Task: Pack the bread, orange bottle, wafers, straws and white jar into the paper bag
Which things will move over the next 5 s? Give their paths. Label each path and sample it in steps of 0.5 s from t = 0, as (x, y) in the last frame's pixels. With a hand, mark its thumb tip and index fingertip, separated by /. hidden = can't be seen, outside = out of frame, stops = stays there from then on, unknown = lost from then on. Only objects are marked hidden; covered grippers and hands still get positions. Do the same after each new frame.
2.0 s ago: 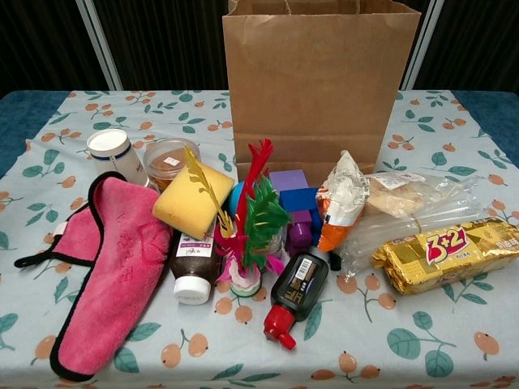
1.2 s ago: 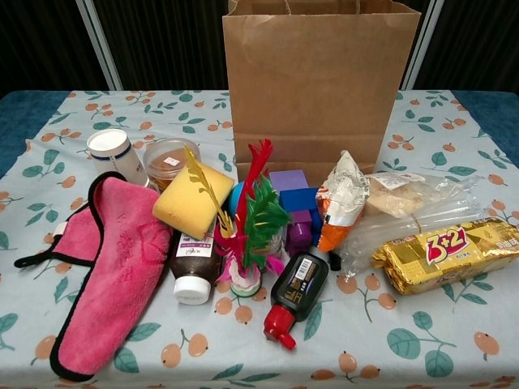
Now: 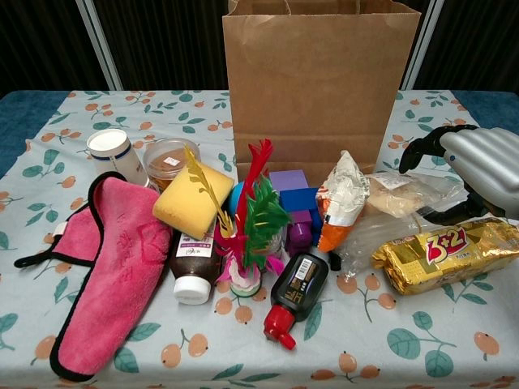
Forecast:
bread in clear wrapper: (408, 194) (397, 192) (442, 148) hidden hidden hidden hidden hidden hidden hidden hidden
brown paper bag: (315, 91) (315, 91) (315, 91) (315, 91) (316, 89) (320, 81) (315, 92) stops
right robot hand: (423, 216)/(401, 171) (418, 200)/(405, 176) (453, 136)/(448, 113) outside outside outside outside outside (435, 201)/(414, 148) (363, 207)/(341, 139) (357, 218)/(342, 172)

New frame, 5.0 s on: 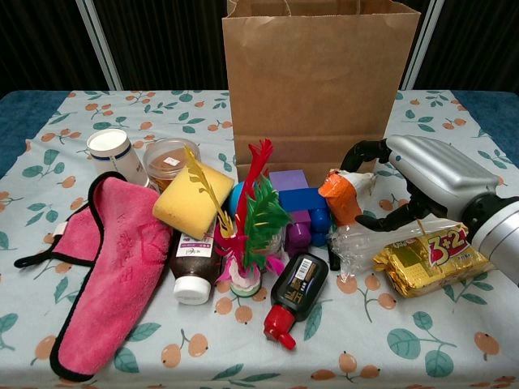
orange and white package: (347, 194) (358, 188) hidden hidden (320, 6) hidden hidden hidden hidden hidden hidden
right robot hand: (357, 218)/(342, 172) (363, 200)/(359, 167) outside outside outside outside outside (517, 271)/(508, 203) (508, 281)/(476, 218) (486, 289)/(442, 231) (488, 298)/(444, 239)

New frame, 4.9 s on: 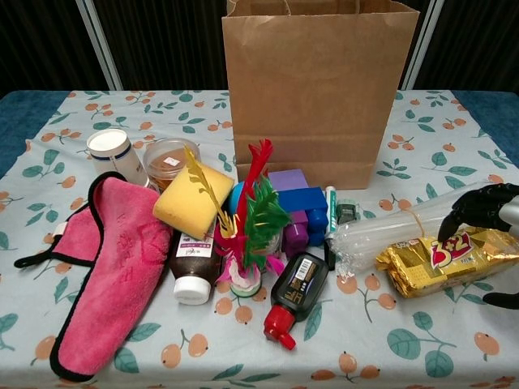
gold wafer pack: (451, 260) (453, 266) (453, 266) (462, 247) (471, 101) hidden hidden hidden hidden hidden hidden
right robot hand: (484, 298)/(440, 240) (504, 299)/(461, 233) (474, 294)/(435, 234) (478, 274)/(451, 222) outside outside outside outside outside outside (487, 190)/(440, 113)

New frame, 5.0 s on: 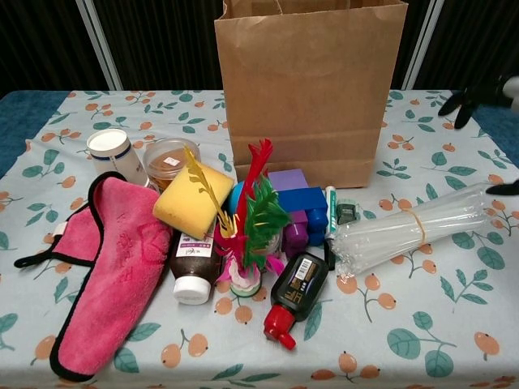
bundle of clear straws: (411, 229) (411, 229) (411, 229) (418, 161) hidden hidden hidden (300, 5) (256, 7) (245, 7) (246, 7)
right robot hand: (487, 190)/(440, 113) (448, 251)/(397, 186) (422, 250)/(392, 212) (431, 178)/(414, 139) outside outside outside outside outside outside outside

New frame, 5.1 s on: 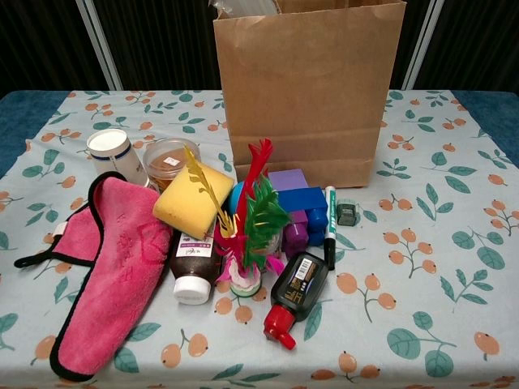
white jar with blue stripe: (118, 160) (118, 160) (118, 160) (118, 160) (118, 160) (118, 160) (117, 159) (117, 157) (93, 105) (62, 20) hidden
left robot hand: outside outside (54, 155)/(112, 77) (77, 166)/(130, 108) (86, 166)/(130, 120) (95, 166)/(131, 129) (100, 166)/(130, 135) (103, 163)/(130, 133) (79, 107)/(106, 74) outside outside

